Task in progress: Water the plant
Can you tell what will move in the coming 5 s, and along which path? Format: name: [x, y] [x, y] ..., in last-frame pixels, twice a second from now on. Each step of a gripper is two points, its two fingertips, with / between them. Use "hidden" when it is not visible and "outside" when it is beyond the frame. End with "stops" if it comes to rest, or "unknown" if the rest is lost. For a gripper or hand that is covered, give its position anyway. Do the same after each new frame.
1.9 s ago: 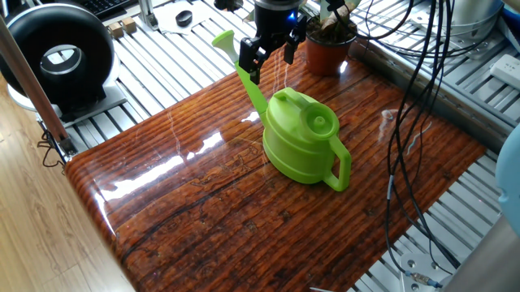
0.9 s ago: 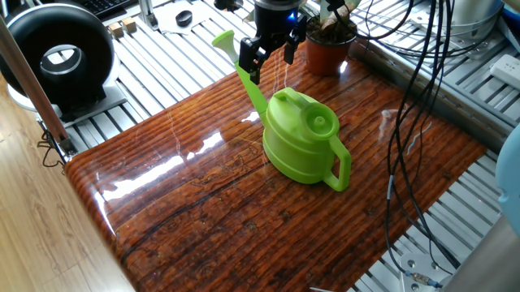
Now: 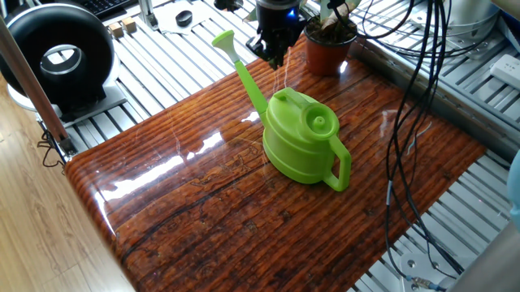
gripper: [275, 66]/[275, 66] [275, 67]/[276, 67] [279, 74]/[279, 74] [289, 90]/[289, 90] [306, 104]/[306, 103] [308, 110]/[309, 110] [309, 111]/[310, 111] [314, 106]/[314, 105] [319, 104]/[320, 103] [317, 92]/[317, 92] [316, 86]/[317, 86]

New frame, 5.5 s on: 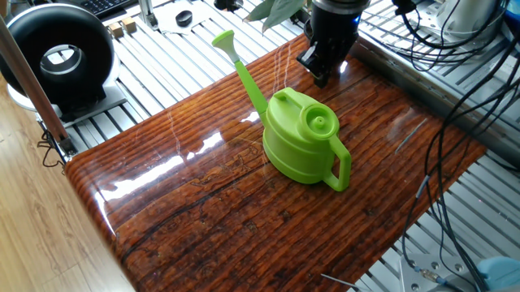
gripper: [318, 85]/[318, 84] [316, 84]/[317, 84] [312, 83]/[312, 83] [305, 75]/[305, 74] [324, 89]/[325, 88] [329, 101]/[330, 100] [315, 92]/[318, 89] [312, 99]/[323, 92] [315, 120]/[329, 112] [315, 136]/[332, 126] [323, 145]/[339, 134]

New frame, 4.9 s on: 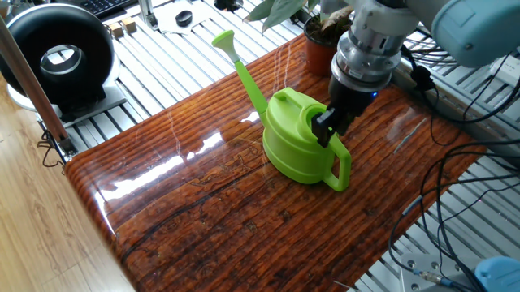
green watering can: [295, 130] [295, 130] [293, 128] [290, 126] [286, 124] [282, 122] [279, 120] [275, 114] [275, 107] [277, 102] [279, 98]
gripper: [321, 144]/[338, 133] [324, 148]/[341, 137] [319, 144]/[335, 133] [319, 141]/[334, 130] [311, 143]/[327, 132] [309, 148]/[323, 138] [311, 144]/[312, 144] [305, 135]/[305, 135] [303, 124]/[304, 124] [302, 118]/[303, 117] [302, 111]/[303, 111]

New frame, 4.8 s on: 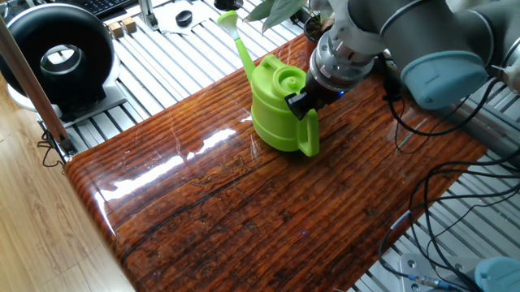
green watering can: [279, 99] [280, 96] [281, 94] [280, 92] [275, 92] [279, 93] [287, 95] [291, 96] [294, 96] stops
gripper: [302, 114]/[303, 113] [300, 110]/[301, 110] [299, 105]/[299, 105] [293, 100]/[294, 100] [288, 101]/[289, 101] [294, 99]/[295, 99] [300, 97]/[301, 97] [302, 95]/[303, 95] stops

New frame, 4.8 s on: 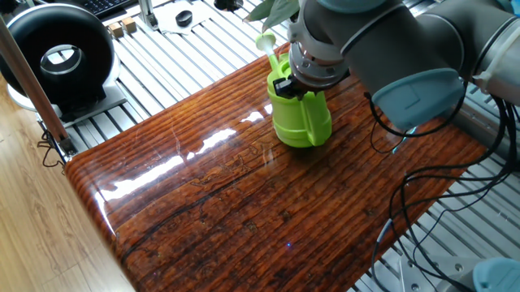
green watering can: [297, 97] [294, 98] [279, 101] [262, 105] stops
gripper: [303, 91]/[303, 91] [301, 93]/[301, 93] [289, 112]/[289, 112] [275, 132]/[283, 131] [265, 139]/[283, 135] [267, 139]/[288, 134] [267, 135]/[289, 130] [266, 128]/[289, 122] [274, 118]/[296, 112] [280, 100]/[301, 93] [274, 83]/[294, 76]

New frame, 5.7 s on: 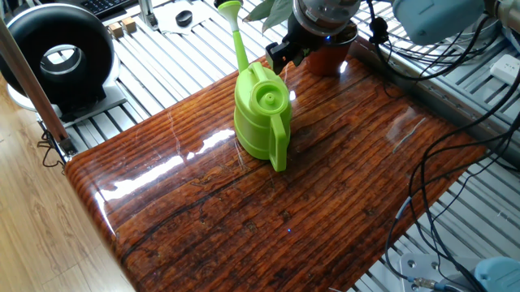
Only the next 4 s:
gripper: [275, 70]/[293, 63] [275, 70]/[292, 62] [266, 69]/[283, 61] [260, 61]/[277, 55] [262, 57]/[280, 53] [269, 59]/[284, 54] [268, 61]/[282, 56] [261, 63]/[275, 56] [262, 66]/[276, 59]

